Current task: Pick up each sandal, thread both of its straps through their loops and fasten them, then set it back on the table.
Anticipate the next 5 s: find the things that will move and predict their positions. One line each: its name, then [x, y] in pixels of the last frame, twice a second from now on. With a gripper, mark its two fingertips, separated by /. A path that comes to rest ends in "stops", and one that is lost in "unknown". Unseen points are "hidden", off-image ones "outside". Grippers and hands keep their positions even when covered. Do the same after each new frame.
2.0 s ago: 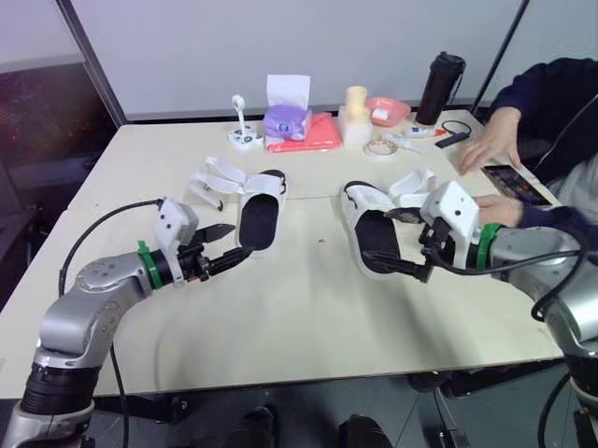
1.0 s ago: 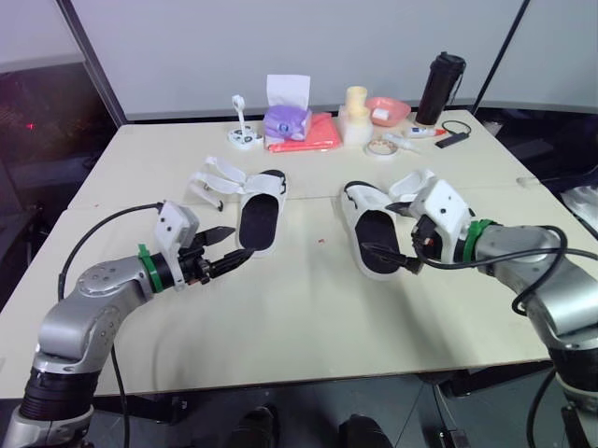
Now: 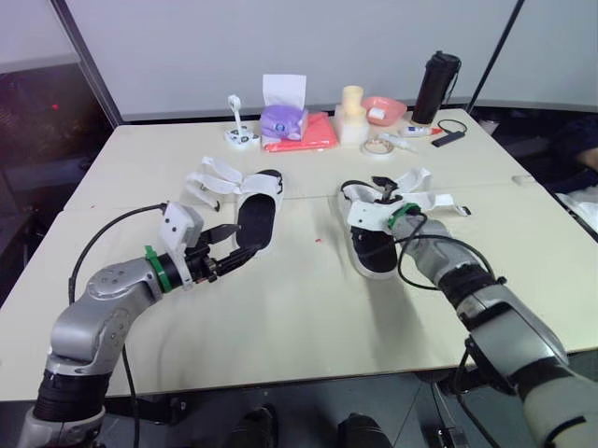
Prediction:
white sandal with black insole: [377, 223] [372, 221] [361, 250] [349, 279] [347, 279] [347, 279] [350, 280] stops
left gripper: [241, 227]/[261, 246] [243, 225]/[263, 245] [250, 222]/[269, 242] [258, 219]/[276, 240] [270, 248]/[282, 273] [285, 267]/[290, 279] [298, 268]/[300, 275] [311, 273]/[310, 278] [316, 276]/[315, 281] stops
right gripper: [373, 178]/[357, 204] [357, 190]/[355, 202] [337, 232]/[340, 241] [317, 274]/[324, 281] [318, 259]/[332, 279] [346, 238]/[356, 285] [352, 221]/[354, 271] [356, 208]/[352, 260] [353, 209]/[347, 244] [345, 217]/[340, 225] [327, 203]/[325, 205]

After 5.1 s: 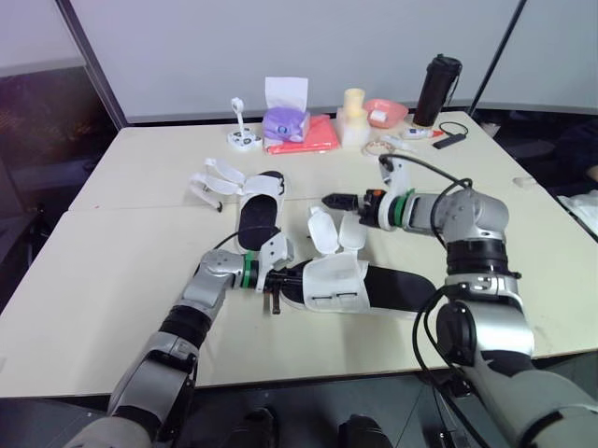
right gripper: [323, 199]/[321, 201] [328, 164]/[326, 166] [333, 172]/[331, 174] [335, 289]/[335, 317] [370, 329]/[370, 371] [398, 331]/[394, 367] [399, 306]/[388, 335] [381, 310]/[367, 332] [360, 319]/[356, 325] [363, 325]/[361, 328] [357, 307]/[355, 309]

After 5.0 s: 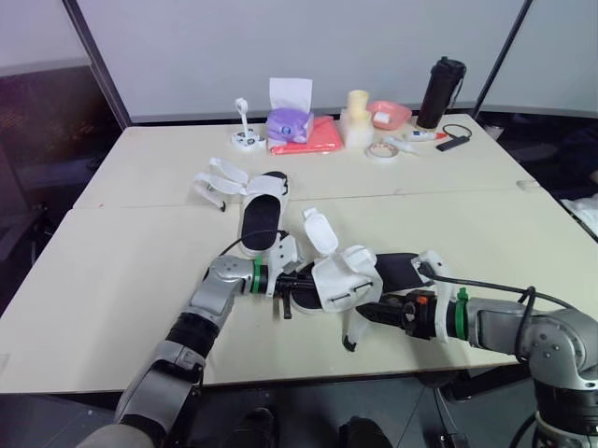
right gripper: [357, 307]/[355, 309] [354, 301]/[353, 303] [369, 285]/[367, 287] [354, 248]/[352, 250] [344, 242]/[343, 244] [342, 254]/[341, 255] [341, 253]/[340, 254] [343, 253]/[342, 255] [342, 254]/[341, 256] [343, 251]/[342, 253] [344, 248]/[343, 250]

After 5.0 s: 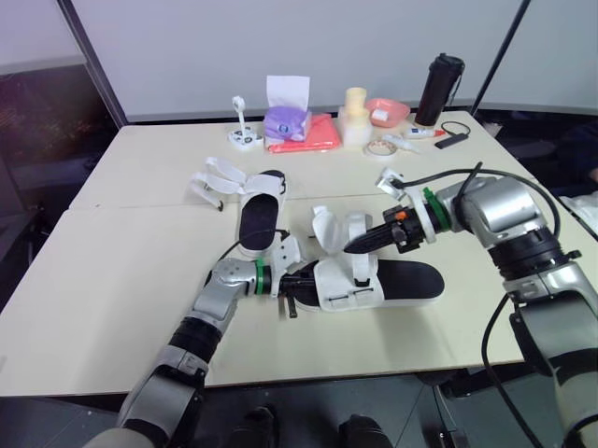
white sandal with black insole: [364, 278] [364, 278] [365, 278] [375, 291] [377, 294] [377, 294] [378, 296] [382, 307] [384, 310] stops
right gripper: [344, 248]/[343, 250] [346, 251]/[345, 253] [348, 251]/[347, 253] [351, 266]/[350, 268] [350, 268]/[349, 270] [349, 267]/[348, 269] [349, 270]/[348, 272] [353, 284]/[352, 287] [365, 286]/[355, 309] [377, 289]/[357, 331] [409, 301]/[396, 347]

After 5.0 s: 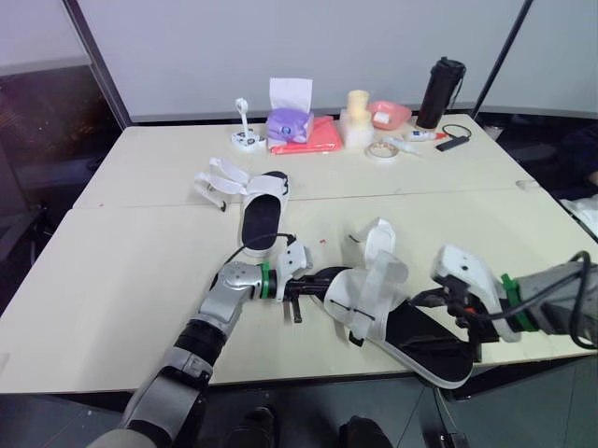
white sandal with black insole: [387, 314] [388, 315] [376, 287] [372, 285] stops
left gripper: [334, 283]/[334, 288] [335, 284]/[335, 289] [331, 298]/[330, 303] [333, 287]/[333, 293] stops
right gripper: [409, 301]/[396, 347] [409, 312]/[397, 355] [413, 285]/[404, 319] [413, 282]/[405, 321] [423, 271]/[403, 310] [394, 315]/[376, 342] [384, 331]/[372, 347] [373, 346]/[368, 353] [369, 334]/[366, 338] [368, 304]/[365, 309] [358, 282]/[355, 286]

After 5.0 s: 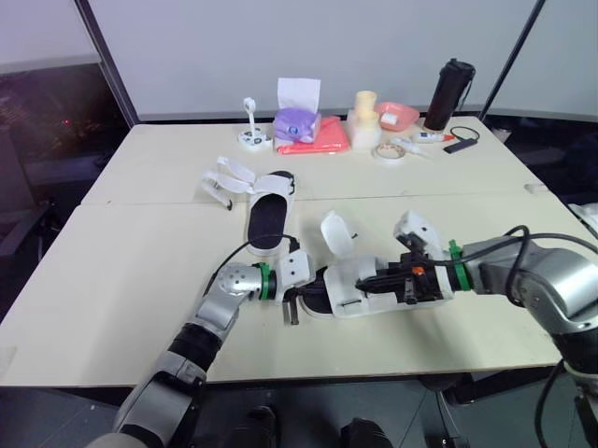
right gripper: [358, 282]/[355, 286] [360, 249]/[349, 276] [369, 231]/[350, 253] [379, 217]/[360, 237] [382, 229]/[360, 243] [368, 208]/[346, 222] [339, 230]/[321, 242] [309, 236]/[301, 241] [300, 239]/[296, 242] [290, 220]/[287, 222] [288, 210]/[286, 212]

